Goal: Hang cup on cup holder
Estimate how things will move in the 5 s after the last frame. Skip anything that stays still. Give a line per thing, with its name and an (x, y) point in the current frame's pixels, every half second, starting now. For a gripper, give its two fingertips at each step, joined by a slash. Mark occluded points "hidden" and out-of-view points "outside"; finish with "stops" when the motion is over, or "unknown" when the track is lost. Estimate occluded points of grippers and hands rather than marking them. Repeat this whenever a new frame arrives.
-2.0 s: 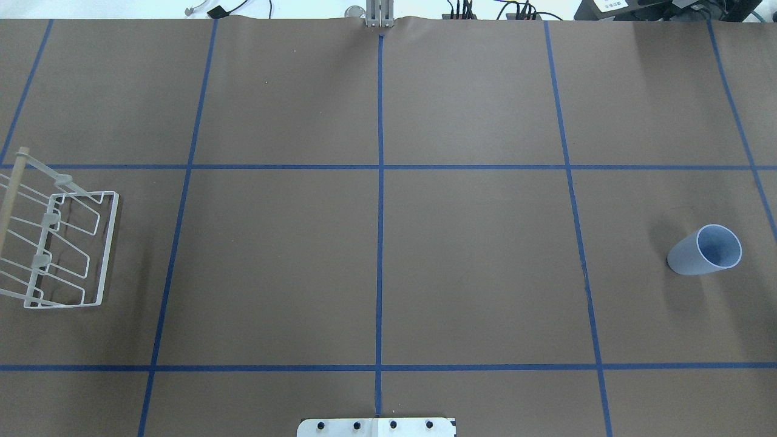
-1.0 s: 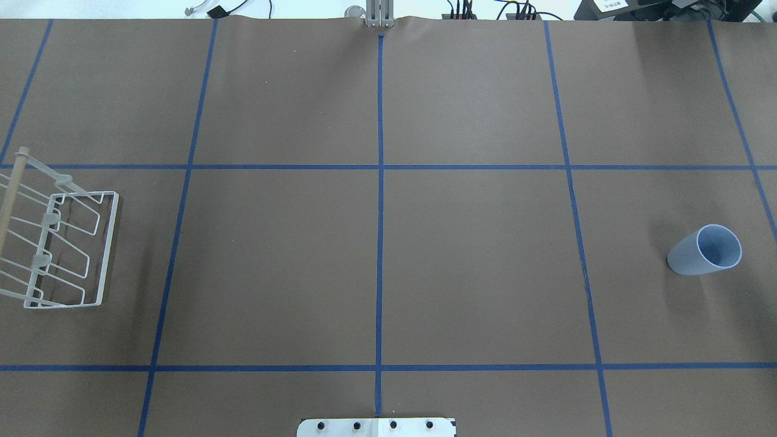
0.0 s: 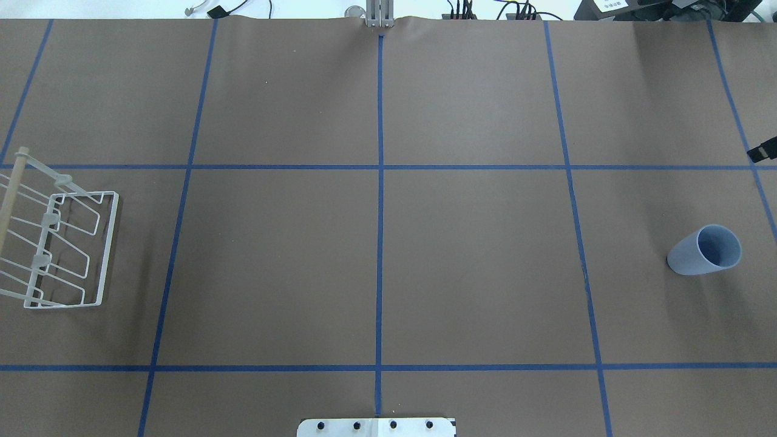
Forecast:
light blue cup: (705, 250) (705, 250) (705, 250) (701, 244) (697, 237) (665, 193) (624, 135) (585, 101) (548, 95) (491, 119) (437, 159)
robot's left gripper: outside outside outside outside outside outside outside outside (69, 79)/(85, 72) (171, 116)/(178, 92) (259, 178)/(247, 141)
robot's right gripper: (755, 157)/outside (743, 211)/outside (722, 239)/(755, 220) (718, 251)/(731, 242) (719, 238)/(720, 237) (693, 178)/(695, 177) (649, 125)/(651, 124) (615, 94)/(616, 94) (579, 95)/(580, 96) (519, 120)/(519, 120) (468, 163)/(468, 163)

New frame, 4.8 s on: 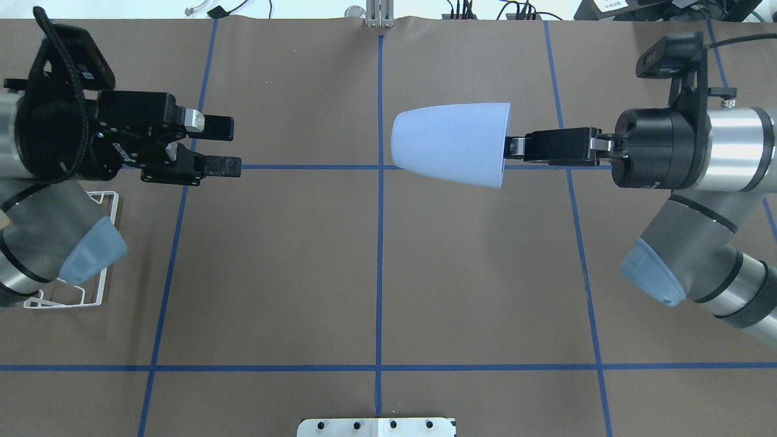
light blue cup: (453, 144) (406, 186) (363, 216) (347, 226) (340, 225) (334, 224) (330, 226) (329, 227) (328, 227) (326, 228) (302, 202)
robot's left gripper: (236, 159)/(229, 126) (280, 191)/(263, 150) (295, 197)/(276, 154) (299, 203)/(281, 160) (304, 219)/(287, 178) (305, 230)/(288, 189) (305, 228)/(289, 189) (305, 225)/(291, 196) (305, 225)/(290, 197) (303, 226)/(287, 198) (296, 222)/(281, 196)
robot's right gripper: (483, 149)/(483, 149) (437, 188)/(437, 188) (400, 215)/(400, 215) (383, 225)/(383, 225) (379, 224)/(380, 224) (370, 225)/(370, 224) (366, 227)/(367, 226) (365, 224)/(366, 224) (380, 217)/(387, 210) (423, 192)/(435, 189) (491, 132)/(512, 140)

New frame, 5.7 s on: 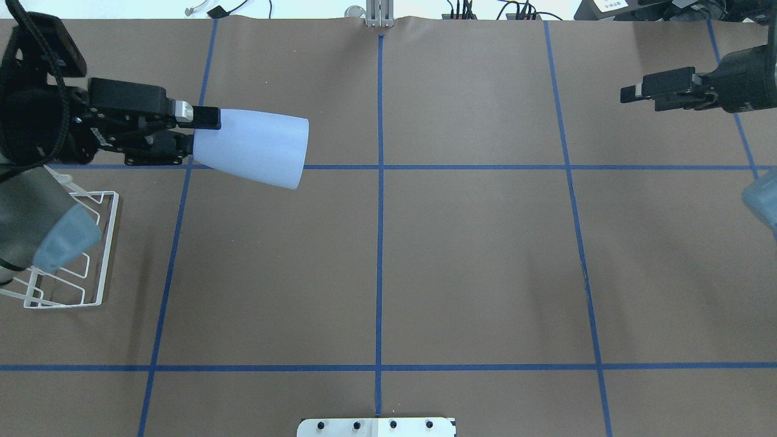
light blue cup: (251, 147) (184, 100) (107, 69) (84, 75) (58, 104) (46, 122) (34, 147) (40, 167) (49, 174) (57, 174) (67, 174)
robot's left gripper: (238, 156)/(233, 132) (165, 98)/(170, 78) (80, 61)/(88, 47) (54, 57)/(71, 52) (31, 84)/(53, 86) (16, 102)/(44, 105) outside/(31, 125) (11, 146)/(48, 155) (21, 153)/(57, 162) (31, 149)/(66, 158) (46, 151)/(78, 160)
robot's right gripper: (620, 97)/(652, 105) (700, 114)/(740, 111) outside outside outside outside outside stops

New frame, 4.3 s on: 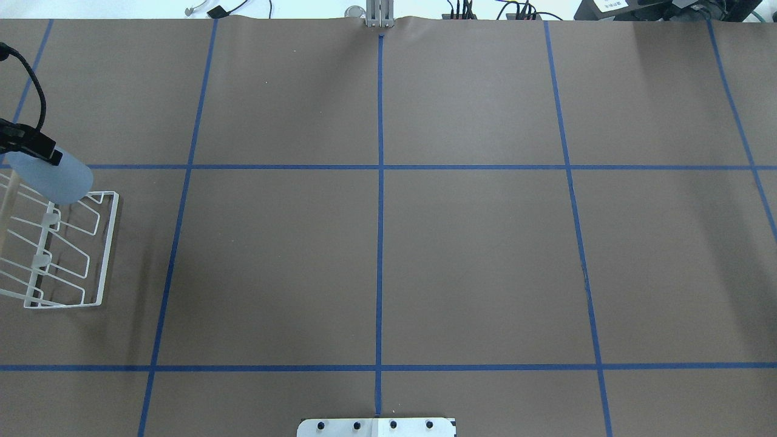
light blue cup: (52, 174) (62, 174) (73, 179) (83, 186) stops
robot's left gripper: (25, 152)/(60, 161) (39, 149)/(72, 157) (53, 157)/(85, 166) (60, 165)/(91, 174) (57, 159)/(99, 173) (26, 127)/(71, 141) outside outside outside stops

